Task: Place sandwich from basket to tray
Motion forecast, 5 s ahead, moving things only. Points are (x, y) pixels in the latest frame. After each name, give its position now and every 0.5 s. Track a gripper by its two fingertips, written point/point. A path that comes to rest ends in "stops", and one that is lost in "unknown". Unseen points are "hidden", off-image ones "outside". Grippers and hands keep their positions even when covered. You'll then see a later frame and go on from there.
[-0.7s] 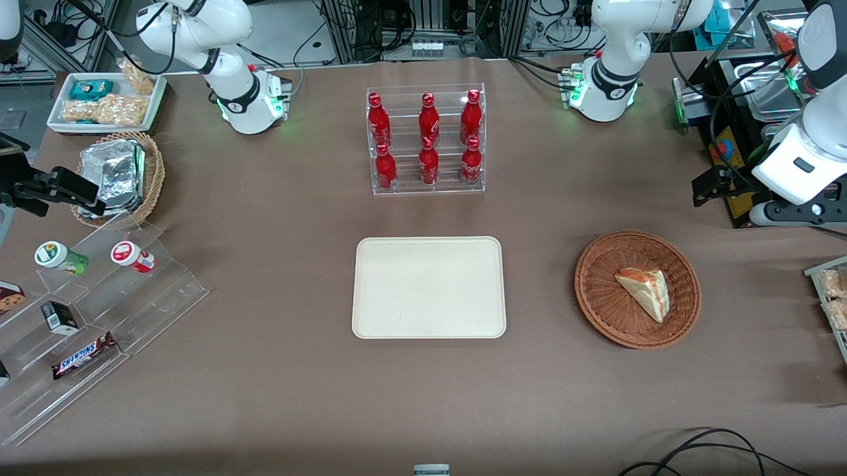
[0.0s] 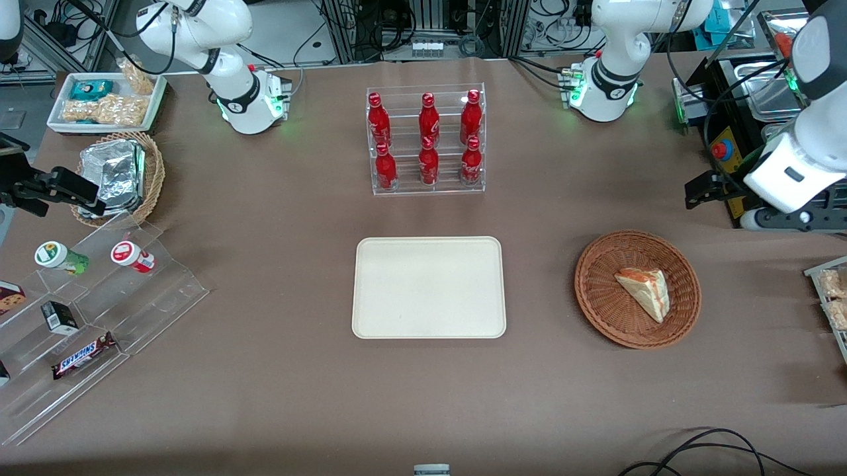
triangular wrapped sandwich: (644, 291) (644, 291) (644, 291) (644, 291) (647, 290) (615, 284) (526, 287) (448, 290) (427, 287) stops
gripper: (690, 204)/(741, 205) (666, 221)/(713, 222) (639, 262)/(678, 256) (635, 292)/(662, 269) (638, 289)/(649, 279) (624, 277)/(632, 272) (514, 281)/(521, 279) (440, 276)/(446, 275) (424, 278)/(435, 277) (411, 273)/(449, 269) (475, 265)/(516, 254)

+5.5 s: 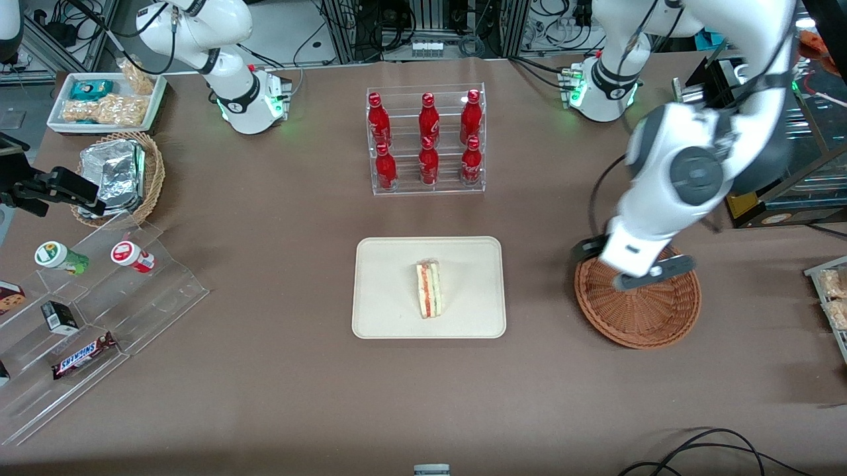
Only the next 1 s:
gripper: (584, 258)/(625, 245) (662, 207)/(709, 203) (697, 196)/(750, 196)

